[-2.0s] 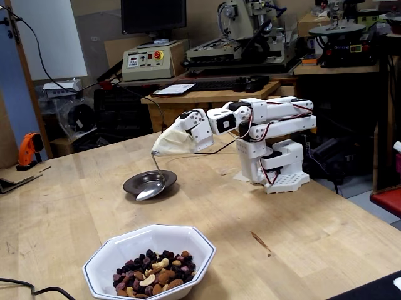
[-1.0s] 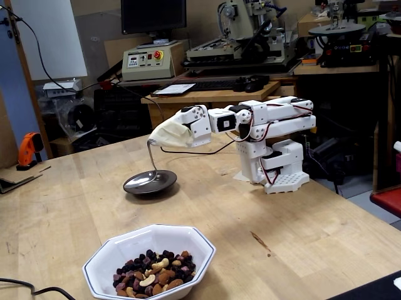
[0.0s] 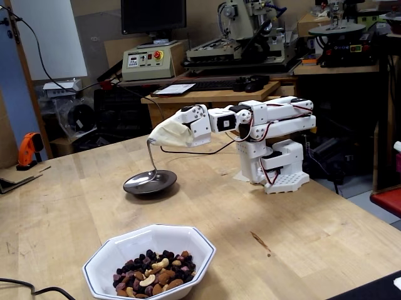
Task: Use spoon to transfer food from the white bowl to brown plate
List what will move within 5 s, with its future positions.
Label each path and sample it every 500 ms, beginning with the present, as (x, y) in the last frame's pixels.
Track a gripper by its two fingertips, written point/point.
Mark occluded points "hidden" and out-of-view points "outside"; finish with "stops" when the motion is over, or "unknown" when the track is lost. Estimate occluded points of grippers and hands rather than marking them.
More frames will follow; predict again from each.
bent metal spoon: (146, 174) (135, 162) (124, 149) (126, 162) (132, 182) (127, 186) (119, 186) (131, 187) (158, 211) (173, 226) (168, 243)
taped white gripper: (148, 139)/(151, 143) (137, 125)/(140, 130) (126, 112)/(129, 117) (131, 128)/(134, 132) (140, 150)/(142, 154) (135, 154)/(138, 158) (127, 153)/(130, 157) (142, 150)/(145, 155) (166, 172)/(170, 176) (181, 188)/(186, 191) (175, 204)/(180, 207)

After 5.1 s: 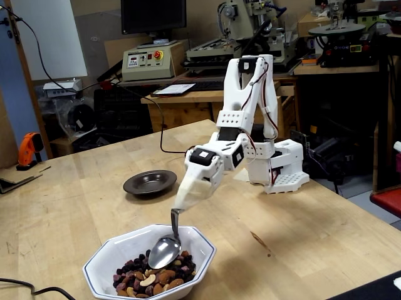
bent metal spoon: (167, 246) (150, 240) (133, 235) (116, 229) (123, 236) (130, 243) (137, 249) (131, 249) (118, 247) (119, 245) (135, 255)
white octagonal bowl: (150, 264) (150, 264) (150, 264) (150, 264) (149, 264) (149, 263) (148, 263) (143, 262) (130, 260) (123, 259) (123, 259)
cashew nut: hidden hidden hidden (160, 265) (159, 264) (158, 264) (157, 263) (152, 262) (139, 258) (135, 257) (143, 261)
dark dried berry: (145, 266) (145, 266) (145, 266) (145, 266) (144, 266) (143, 267) (142, 268) (136, 266) (123, 263) (119, 262) hidden
taped white gripper: (174, 207)/(179, 210) (158, 203)/(163, 207) (142, 200)/(147, 204) (127, 196)/(131, 201) (136, 204)/(140, 208) (145, 212)/(149, 216) (154, 219)/(159, 223) (146, 218)/(151, 222) (132, 218)/(136, 222) (138, 226)/(142, 230) (153, 232)/(158, 236)

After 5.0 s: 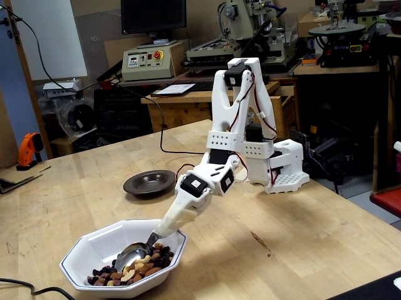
bent metal spoon: (135, 255) (142, 257) (144, 257) (136, 254) (118, 234) (95, 197) (93, 195) (92, 189) (101, 181) (112, 172) (119, 164)
cashew nut: (143, 261) (147, 264) (147, 267) (137, 262) (117, 240) (91, 204) (90, 200) (89, 194) (97, 186) (108, 176) (114, 169)
dark dried berry: hidden hidden hidden hidden (103, 246) (78, 207) (78, 203) (79, 196) (89, 188) (100, 178) (108, 169)
taped white gripper: (153, 232)/(158, 236) (151, 228)/(156, 232) (147, 225)/(152, 229) (137, 216)/(142, 221) (122, 194)/(126, 199) (105, 159)/(108, 164) (101, 158)/(104, 163) (98, 156)/(101, 161) (104, 151)/(107, 155) (113, 144)/(116, 148) (119, 137)/(121, 141)

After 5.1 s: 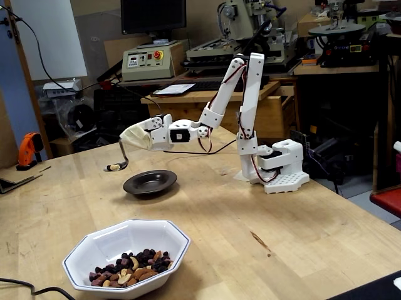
bent metal spoon: (120, 163) (130, 159) (132, 147) (133, 142) (133, 140) (137, 147) (140, 154) (143, 159) (146, 164) (145, 165) (143, 164)
cashew nut: (115, 167) (125, 164) (128, 151) (130, 146) (132, 144) (135, 151) (138, 158) (141, 164) (143, 172) (147, 180) (149, 184)
dark dried berry: (109, 167) (120, 164) (122, 151) (124, 146) (126, 143) (130, 150) (133, 157) (136, 163) (138, 174) (124, 181) (116, 184)
taped white gripper: (120, 136)/(122, 140) (131, 133)/(133, 137) (137, 120)/(138, 125) (138, 118)/(139, 122) (138, 118)/(139, 122) (139, 126)/(140, 130) (140, 133)/(142, 137) (141, 139)/(143, 143) (143, 146)/(145, 150) (142, 148)/(144, 152) (141, 149)/(143, 153)

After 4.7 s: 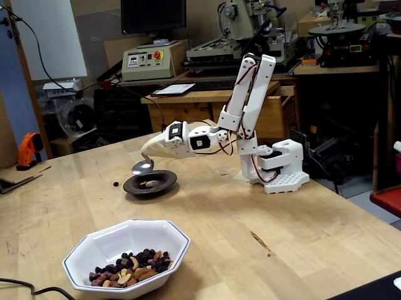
bent metal spoon: (143, 166) (143, 162) (143, 162) (122, 151) (102, 165) (101, 186) (111, 174) (121, 151) (134, 158) (138, 159) (133, 151)
taped white gripper: (142, 149)/(143, 153) (141, 149)/(143, 153) (141, 149)/(143, 153) (125, 137)/(127, 141) (106, 147)/(109, 152) (103, 158)/(106, 162) (114, 140)/(117, 144) (129, 114)/(132, 119) (140, 123)/(143, 128) (145, 126)/(147, 130) (143, 120)/(145, 124)

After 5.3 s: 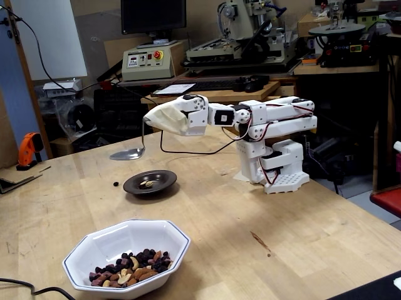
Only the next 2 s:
bent metal spoon: (133, 150) (137, 155) (141, 165) (146, 176) (146, 176)
taped white gripper: (144, 117)/(147, 122) (147, 121)/(150, 126) (148, 131)/(152, 136) (150, 142)/(154, 146) (150, 142)/(154, 146)

